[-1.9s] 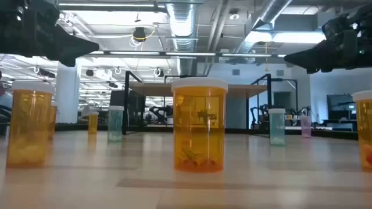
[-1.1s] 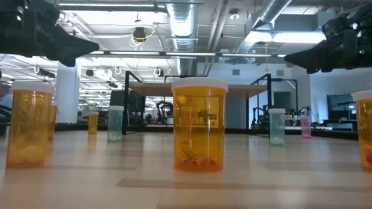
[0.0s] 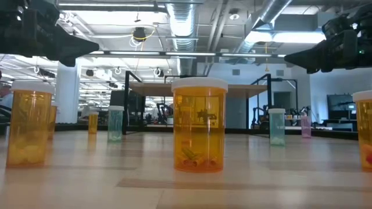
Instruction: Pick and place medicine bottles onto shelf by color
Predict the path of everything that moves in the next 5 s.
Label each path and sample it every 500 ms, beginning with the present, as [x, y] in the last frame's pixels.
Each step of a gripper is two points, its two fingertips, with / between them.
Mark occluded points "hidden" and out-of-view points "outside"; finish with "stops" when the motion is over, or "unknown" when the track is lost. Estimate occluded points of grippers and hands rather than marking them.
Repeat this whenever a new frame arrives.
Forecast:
pink pill bottle: [306, 127] [306, 127] [306, 127] [306, 127] [306, 127] [306, 127] [306, 127] [306, 127] [306, 127] [305, 127] [297, 108]
robot's right gripper: [284, 62]/[284, 62] [284, 62]/[284, 62] [284, 61]/[284, 61] [288, 34]/[287, 36] [290, 59]/[292, 62] [289, 79]/[298, 84] [297, 100]/[311, 103] [297, 113]/[311, 113] [297, 120]/[310, 120] [298, 120]/[304, 120] [291, 102]/[298, 103]

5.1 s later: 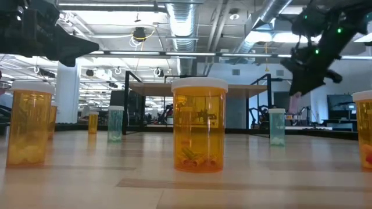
pink pill bottle: [295, 103] [278, 72] [256, 64] [238, 73] [242, 77] [242, 80] [242, 80] stops
robot's right gripper: [289, 94]/[295, 95] [274, 61]/[279, 63] [251, 52]/[256, 54] [235, 67]/[239, 68] [237, 72]/[242, 74] [237, 74]/[242, 76] [237, 74]/[242, 76] [237, 74]/[243, 76] [235, 81]/[241, 82] [236, 74]/[244, 77] [245, 50]/[253, 54]

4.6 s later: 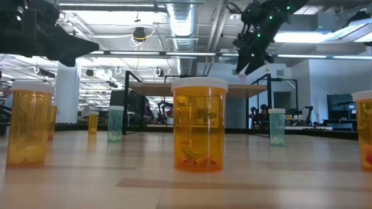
robot's left gripper: [98, 49]/[98, 49] [98, 49]/[98, 49] [98, 49]/[98, 49] [98, 49]/[98, 49] [98, 49]/[98, 49] [98, 38]/[98, 38] [101, 48]/[101, 47] [93, 74]/[97, 72] [86, 98]/[96, 98] [90, 108]/[102, 108] [91, 118]/[102, 120]
robot's right gripper: [236, 71]/[245, 74] [249, 45]/[256, 50] [267, 32]/[269, 44] [279, 33]/[275, 47] [287, 26]/[279, 43] [291, 22]/[281, 40] [289, 22]/[279, 39] [288, 20]/[278, 38] [288, 20]/[278, 37] stops

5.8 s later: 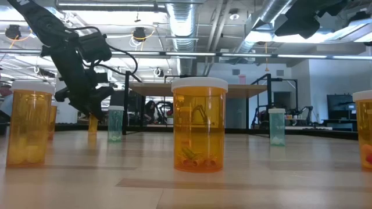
small amber pill bottle: [93, 122] [106, 86] [134, 63] [153, 70] [156, 77] [158, 80] stops
robot's left gripper: [96, 118]/[100, 118] [103, 83]/[108, 83] [134, 54]/[138, 53] [158, 71]/[162, 71] [156, 77]/[160, 78] [158, 79]/[162, 79] [157, 80]/[162, 80] [153, 79]/[160, 79] [147, 64]/[155, 63] [147, 40]/[154, 37] [142, 27]/[146, 19]

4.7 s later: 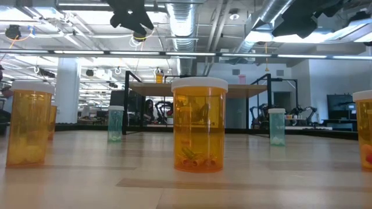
teal pill bottle: [277, 127] [277, 127] [277, 127] [277, 127] [277, 127] [277, 127] [277, 127] [277, 127] [276, 127] [269, 112] [256, 85]
robot's left gripper: [145, 33]/[151, 29] [141, 28]/[142, 19] [136, 30]/[135, 20] [134, 34]/[133, 25] [134, 34]/[133, 25] [132, 38]/[129, 28] stops
robot's right gripper: [283, 19]/[274, 35] [278, 10]/[269, 28] [278, 9]/[268, 27] outside/[264, 17] [270, 10]/[261, 27] [269, 19]/[259, 35] [275, 77]/[267, 84] [279, 113]/[272, 114] [277, 114]/[272, 115] [270, 103]/[266, 104] [251, 55]/[249, 58]

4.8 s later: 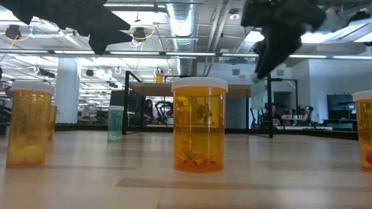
teal pill bottle: [258, 91] [253, 75] [248, 70] [246, 80] stops
robot's right gripper: [257, 77]/[254, 79] [247, 43]/[247, 46] [249, 65]/[251, 67] [243, 72]/[246, 74] [246, 68]/[249, 71] [259, 39]/[261, 45] [308, 36]/[301, 46] [367, 78]/[358, 83] outside/[371, 102] outside/[369, 112] [368, 112]/[362, 112]

